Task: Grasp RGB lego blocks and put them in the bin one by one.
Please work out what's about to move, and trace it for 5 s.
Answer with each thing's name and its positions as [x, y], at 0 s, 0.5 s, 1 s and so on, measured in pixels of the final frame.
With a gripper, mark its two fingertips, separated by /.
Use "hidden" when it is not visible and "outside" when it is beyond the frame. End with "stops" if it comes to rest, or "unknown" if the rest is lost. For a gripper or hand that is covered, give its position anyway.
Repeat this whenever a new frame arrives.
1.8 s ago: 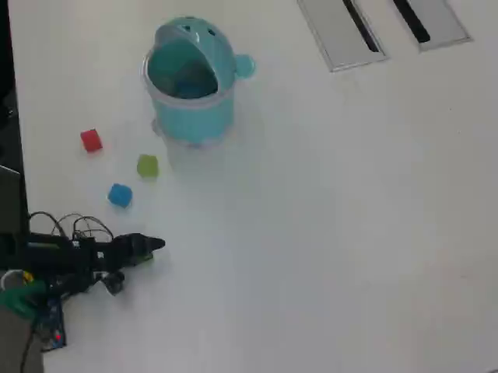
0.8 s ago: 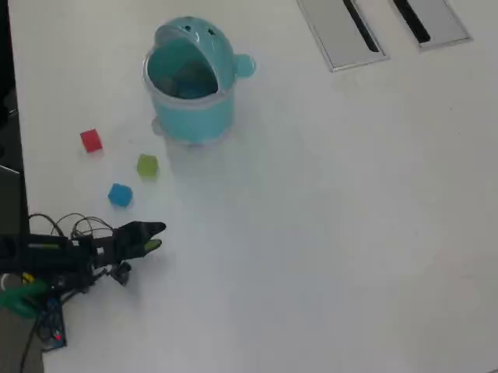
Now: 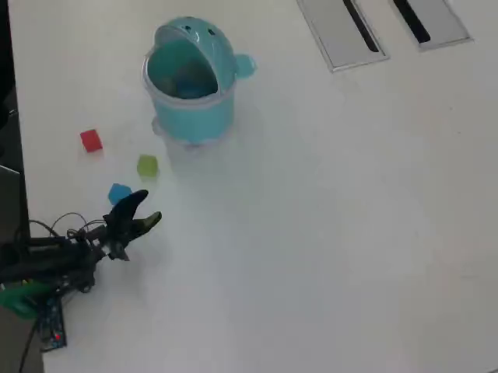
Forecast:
gripper: [149, 193]/[157, 209] [133, 177]/[147, 193] [116, 165]/[132, 177] [104, 155]/[122, 164] [83, 154]/[101, 156] [67, 160]/[85, 159] [65, 151]/[81, 148] [68, 138]/[84, 135] [75, 133]/[91, 131] [79, 133]/[94, 131] [84, 139]/[95, 137]

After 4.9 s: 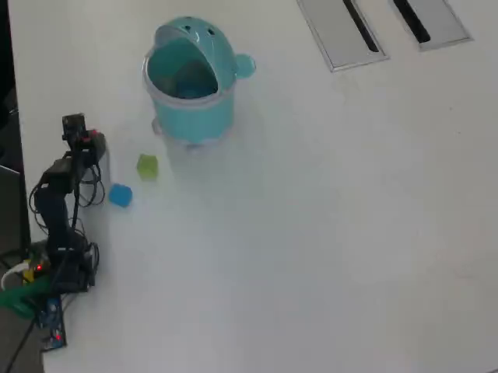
red block: [91, 141] [88, 135] [88, 124] [93, 95] [106, 67] [132, 57] [153, 58] hidden hidden hidden hidden
gripper: [84, 138]/[95, 136] [80, 134]/[92, 132] [79, 117]/[91, 116] [82, 94]/[95, 94] [89, 37]/[103, 39] [123, 40]/[136, 42] [152, 46]/[164, 50] [154, 40]/[170, 44] [147, 47]/[163, 51] [129, 53]/[147, 60] [119, 58]/[137, 65]

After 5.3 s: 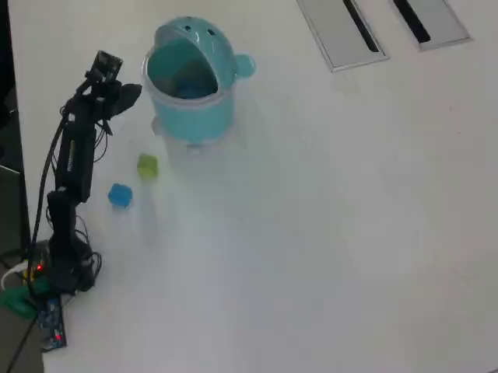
green block: [148, 166] [148, 166] [148, 166] [148, 166] [148, 166] [148, 166] [148, 166] [145, 151] [141, 132] [138, 113] [131, 74]
gripper: [115, 74]/[133, 81] [104, 104]/[122, 111] [113, 128]/[129, 133] [123, 142]/[139, 147] [127, 149]/[142, 153] [134, 156]/[149, 160] [136, 158]/[150, 162] [139, 160]/[149, 163] [137, 146]/[148, 150] [132, 106]/[144, 110] [118, 57]/[131, 61]

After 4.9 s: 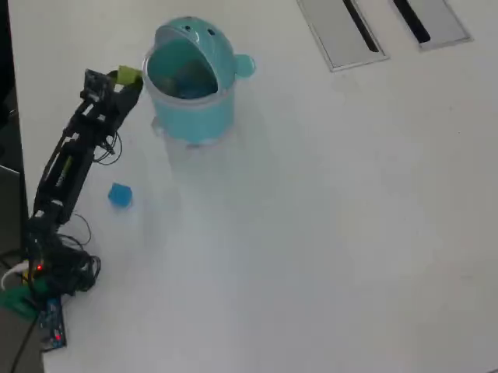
green block: [129, 76] [136, 64] [159, 55] hidden hidden hidden hidden hidden hidden hidden hidden
gripper: [122, 68]/[135, 72] [129, 56]/[141, 59] [153, 45]/[165, 50] [149, 44]/[167, 51] [134, 77]/[152, 83] [127, 117]/[145, 123] [121, 157]/[138, 163] [115, 178]/[131, 184] [110, 190]/[126, 196] [108, 189]/[124, 194] [115, 193]/[126, 197]

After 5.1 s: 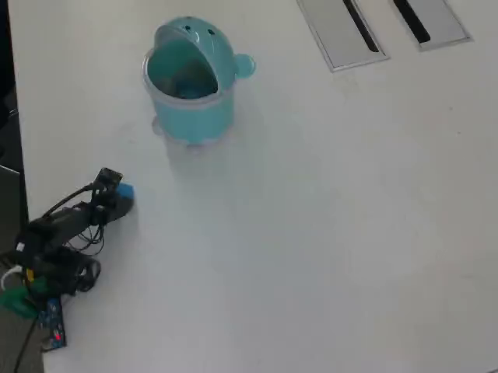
blue block: [123, 194] [122, 145] [121, 97] [120, 49] hidden hidden hidden hidden hidden hidden hidden
gripper: [115, 192]/[126, 196] [110, 143]/[122, 147] [99, 88]/[113, 92] [112, 43]/[126, 47] [143, 46]/[156, 51] [138, 44]/[153, 50] [129, 50]/[145, 56] [123, 54]/[139, 61] [123, 67]/[139, 75] [139, 87]/[155, 98] [144, 112]/[158, 124]

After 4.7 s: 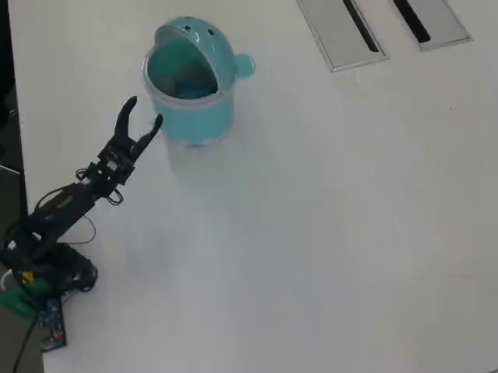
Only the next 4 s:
gripper: [140, 95]/[155, 106] [148, 121]/[161, 134] [160, 152]/[171, 164] [166, 187]/[173, 200] [161, 203]/[168, 214] [157, 210]/[164, 224] [168, 228]/[167, 242] [168, 237]/[162, 251] [164, 241]/[154, 255]

